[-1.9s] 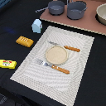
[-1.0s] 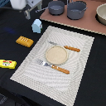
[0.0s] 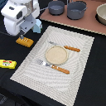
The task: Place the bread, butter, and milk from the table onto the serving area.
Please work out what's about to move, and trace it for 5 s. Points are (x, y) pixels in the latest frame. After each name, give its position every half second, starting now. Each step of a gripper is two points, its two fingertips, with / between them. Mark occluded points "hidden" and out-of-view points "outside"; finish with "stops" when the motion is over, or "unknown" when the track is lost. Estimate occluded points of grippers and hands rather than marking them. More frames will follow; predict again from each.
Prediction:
golden toy bread loaf: (25, 41) (25, 41) (25, 41) (25, 41) (25, 41) (25, 42) (30, 39) (36, 35) (41, 34) (46, 36) (51, 39)
gripper: (22, 35)/(32, 27) (24, 39)/(31, 30) (25, 42)/(31, 33) (24, 44)/(31, 35) (24, 46)/(30, 37) (25, 44)/(29, 39) (29, 42)/(34, 37) (34, 35)/(39, 29) (39, 37)/(45, 31) (45, 36)/(50, 31) (50, 41)/(55, 35)

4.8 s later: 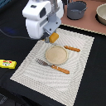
golden toy bread loaf: (49, 37) (54, 43) (59, 49) (58, 53) (57, 54) stops
gripper: (48, 39)/(53, 33) (53, 44)/(58, 39) (57, 51)/(63, 45) (57, 54)/(63, 48) (55, 55)/(64, 46) (41, 50)/(53, 42) (23, 49)/(38, 41) (8, 53)/(24, 45) (4, 57)/(17, 46) (5, 61)/(13, 48) (5, 67)/(10, 53)

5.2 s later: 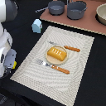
yellow butter box: (7, 64) (7, 64) (7, 65) (9, 64) (13, 57) (22, 49) (31, 43) (40, 53) (47, 64) (49, 72) hidden
gripper: (6, 68)/(9, 55) (6, 70)/(8, 57) (6, 70)/(8, 59) (7, 67)/(8, 62) (12, 60)/(13, 54) (18, 51)/(20, 45) (27, 45)/(30, 39) (37, 53)/(40, 47) (44, 67)/(47, 60) (47, 75)/(49, 68) (48, 78)/(51, 72)

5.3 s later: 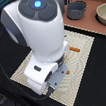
gripper: (49, 82)/(58, 68) (47, 67)/(57, 51) (41, 49)/(51, 34) (39, 37)/(48, 24) (41, 29)/(47, 17) (43, 23)/(47, 12) (42, 19)/(45, 10) (41, 21)/(44, 12) (39, 23)/(42, 14) (37, 25)/(40, 17) (36, 28)/(39, 20)

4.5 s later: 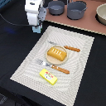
light blue milk carton: (37, 26) (37, 26) (40, 24) (43, 21) (48, 17) (55, 14) (61, 19) (65, 25) (65, 31) (64, 35) (65, 36)
gripper: (37, 25)/(40, 17) (36, 28)/(39, 20) (37, 27)/(39, 21) (41, 24)/(42, 18) (47, 15)/(50, 10) (54, 12)/(57, 7) (61, 16)/(64, 11) (64, 25)/(67, 19) (64, 31)/(66, 25) (64, 36)/(67, 30) (66, 35)/(70, 26)

